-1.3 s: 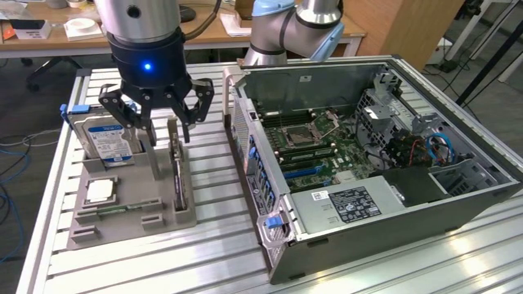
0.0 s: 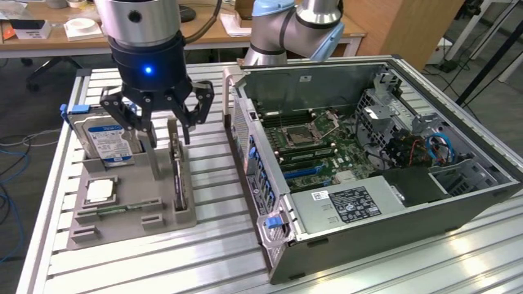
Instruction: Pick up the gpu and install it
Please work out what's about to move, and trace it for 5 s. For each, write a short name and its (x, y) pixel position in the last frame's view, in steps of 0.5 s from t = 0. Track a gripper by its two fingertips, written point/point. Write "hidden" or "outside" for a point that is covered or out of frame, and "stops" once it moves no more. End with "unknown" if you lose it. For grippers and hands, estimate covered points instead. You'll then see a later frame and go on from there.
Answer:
black two-finger gripper: (154, 148)/(187, 145) (154, 148)/(188, 145) (154, 149)/(188, 146) (154, 150)/(188, 147) (154, 151)/(188, 148) (154, 152)/(188, 149) (155, 153)/(188, 150) (155, 155)/(188, 152) (156, 156)/(188, 153) stops

